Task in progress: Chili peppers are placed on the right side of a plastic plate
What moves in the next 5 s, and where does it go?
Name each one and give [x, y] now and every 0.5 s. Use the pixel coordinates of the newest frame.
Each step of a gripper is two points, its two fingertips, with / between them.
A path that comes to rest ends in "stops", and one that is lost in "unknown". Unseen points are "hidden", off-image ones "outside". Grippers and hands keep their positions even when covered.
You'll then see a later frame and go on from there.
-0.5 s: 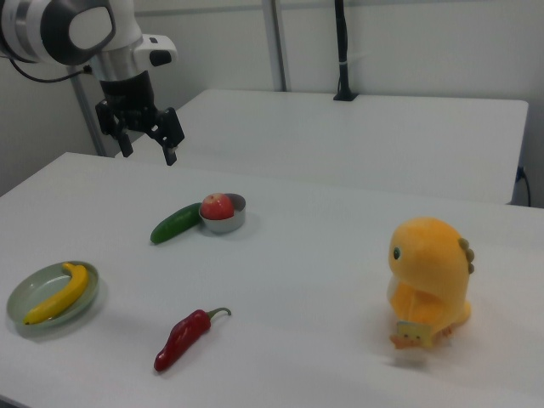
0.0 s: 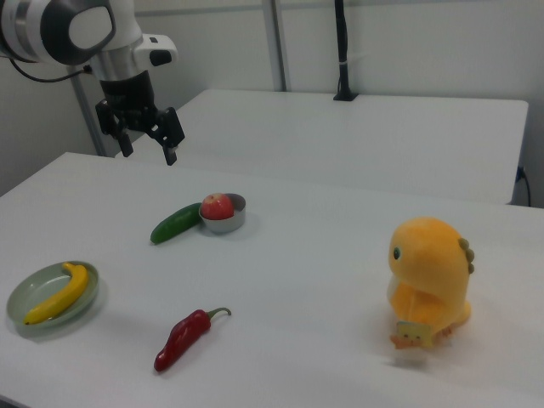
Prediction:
red chili pepper: [185, 337] [185, 337] [185, 337] [185, 337] [185, 337] [185, 338] [186, 338] [187, 338] [181, 337] [168, 335] [130, 320]
gripper: [172, 163]/[133, 156] [173, 166]/[133, 159] [173, 181]/[133, 174] [164, 210]/[121, 203] [167, 264]/[126, 255] [203, 308]/[165, 296] [211, 324]/[173, 311] [213, 335]/[178, 324] [204, 338]/[189, 333] [194, 339]/[179, 333] [149, 319]/[133, 314]

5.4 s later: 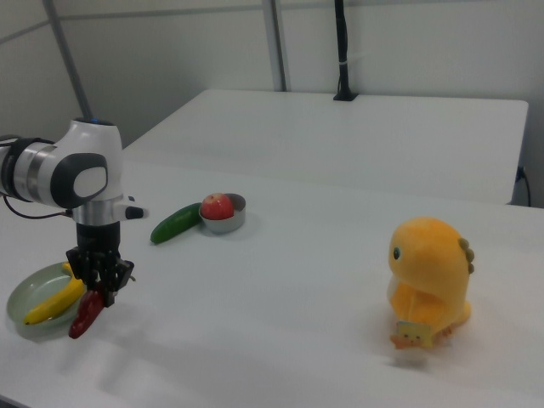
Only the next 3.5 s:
red chili pepper: [94, 306] [92, 310] [90, 314] stops
gripper: [112, 306]/[97, 302] [103, 304]/[88, 300] [105, 305]/[84, 299] [110, 289]/[76, 279] [113, 219]/[79, 207] [136, 182]/[103, 171] [163, 162]/[125, 155] [175, 161]/[136, 154]

